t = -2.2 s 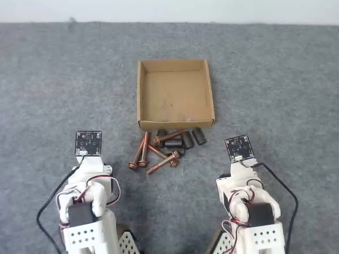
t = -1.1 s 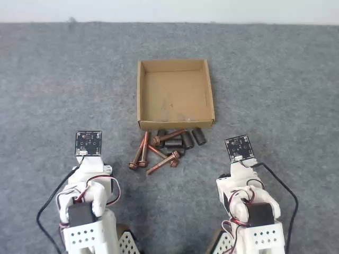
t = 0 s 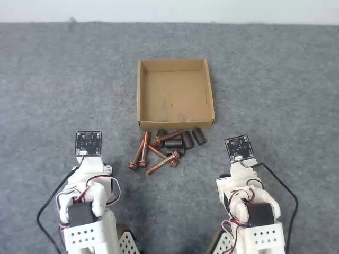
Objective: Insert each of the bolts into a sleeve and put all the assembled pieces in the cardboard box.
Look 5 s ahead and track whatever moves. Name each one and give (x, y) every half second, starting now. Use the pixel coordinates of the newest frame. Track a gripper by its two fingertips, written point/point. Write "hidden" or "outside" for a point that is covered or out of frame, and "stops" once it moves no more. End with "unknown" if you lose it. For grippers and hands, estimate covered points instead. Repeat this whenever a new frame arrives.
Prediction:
left gripper: (96, 165)/(101, 165) (92, 148)/(98, 148) (89, 132)/(94, 131) (80, 123)/(85, 122) (91, 133)/(97, 132) (96, 143)/(102, 142) (96, 144)/(103, 143) (96, 144)/(103, 143) (96, 144)/(103, 143) (96, 144)/(103, 143) (91, 144)/(103, 141)
right gripper: (227, 175)/(232, 174) (229, 174)/(235, 173) (232, 174)/(237, 173) (232, 174)/(237, 173) (233, 174)/(238, 173) (236, 163)/(241, 162) (230, 149)/(236, 147) (218, 144)/(225, 142) (206, 140)/(215, 136) (194, 135)/(204, 131) (195, 137)/(208, 132)

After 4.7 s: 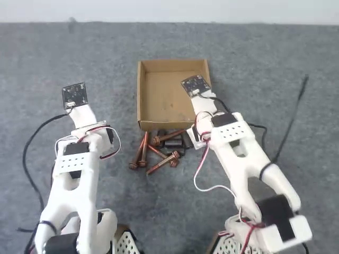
black sleeve: hidden (199, 136) (199, 136) (206, 138) (213, 141) (222, 145) (231, 153) (235, 158) stops
left gripper: (96, 144)/(103, 143) (88, 144)/(103, 140) (88, 140)/(105, 138) (88, 140)/(105, 137) (88, 140)/(105, 137) (88, 140)/(105, 137) (88, 140)/(105, 137) (88, 140)/(105, 137) (88, 140)/(105, 137) (95, 137)/(112, 135) (106, 133)/(122, 133)
right gripper: (193, 136)/(205, 132) (196, 137)/(211, 132) (194, 137)/(206, 132) (201, 138)/(212, 134) (208, 139)/(219, 137) (216, 143)/(226, 141) (226, 151)/(236, 149) (229, 153)/(242, 152) (228, 156)/(242, 154) (228, 158)/(241, 157) (230, 158)/(241, 157)

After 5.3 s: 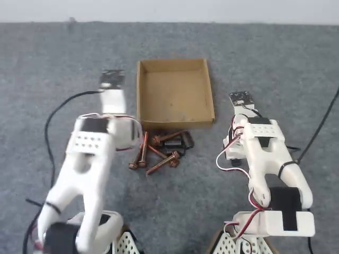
copper bolt: (169, 137) (169, 137) (168, 136) (164, 132) (159, 128) (123, 129) (105, 138) (107, 142) (107, 142) (107, 142) (107, 139)
black sleeve: (160, 138) hidden (159, 140) hidden hidden (155, 143) stops
left gripper: (112, 130)/(129, 131) (142, 132)/(156, 136) (151, 135)/(161, 141) (149, 132)/(157, 138) (146, 128)/(152, 134) (111, 128)/(117, 135) (91, 134)/(97, 141) (81, 129)/(94, 137) (82, 134)/(97, 135) (89, 144)/(104, 144) (88, 147)/(103, 144)

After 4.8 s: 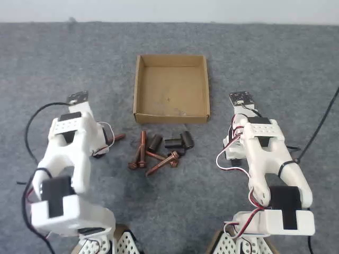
copper bolt: (107, 142) (106, 133) (106, 127) (106, 126) (106, 124) (106, 125) (106, 128) (107, 131) (110, 132) (114, 133) (117, 133)
left gripper: (89, 152)/(104, 149) (88, 139)/(101, 136) (88, 131)/(100, 127) (90, 128)/(101, 123) (92, 126)/(102, 118) (93, 125)/(104, 117) (95, 125)/(105, 119) (97, 126)/(107, 122) (102, 127)/(111, 124) (108, 128)/(116, 126) (112, 128)/(119, 126)

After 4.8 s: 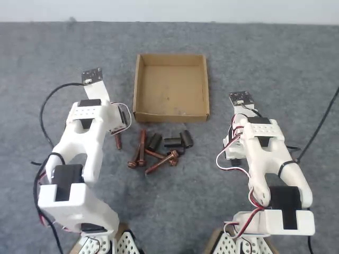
black sleeve: (236, 159) (236, 159) (236, 159) (236, 159) (236, 159) (236, 159) (236, 159) (235, 126) (234, 92) (233, 65) (228, 80)
right gripper: (230, 158)/(241, 157) (230, 158)/(241, 157) (230, 158)/(241, 157) (230, 158)/(241, 157) (230, 158)/(241, 157) (230, 158)/(241, 157) (230, 158)/(241, 157) (230, 125)/(240, 124) (229, 92)/(239, 90) (228, 65)/(238, 64) (223, 80)/(233, 79)

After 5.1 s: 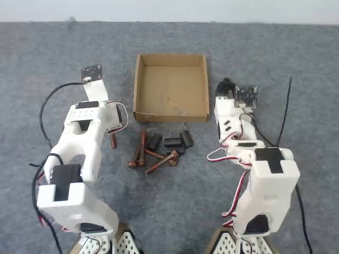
black sleeve: (227, 84) (206, 107) (197, 125) (178, 133) (172, 138) (167, 143) (167, 144) (165, 146) (164, 146) (163, 147) (158, 150)
copper bolt: (112, 132) (112, 132) (112, 132) (112, 132) hidden hidden (130, 103) (139, 111) (149, 121) (151, 124) (154, 128)
left gripper: (108, 126)/(115, 125) (108, 126)/(115, 125) (108, 126)/(115, 125) (108, 126)/(115, 125) (106, 117)/(114, 116) (108, 108)/(116, 107) (123, 101)/(130, 101) (134, 105)/(141, 106) (145, 115)/(152, 117) (147, 118)/(155, 120) (149, 121)/(157, 123)
right gripper: (221, 84)/(232, 83) (201, 107)/(212, 105) (191, 125)/(203, 121) (173, 134)/(183, 130) (167, 139)/(177, 134) (162, 143)/(172, 138) (163, 144)/(173, 139) (160, 146)/(170, 141) (159, 147)/(169, 142) (158, 148)/(168, 143) (154, 151)/(163, 146)

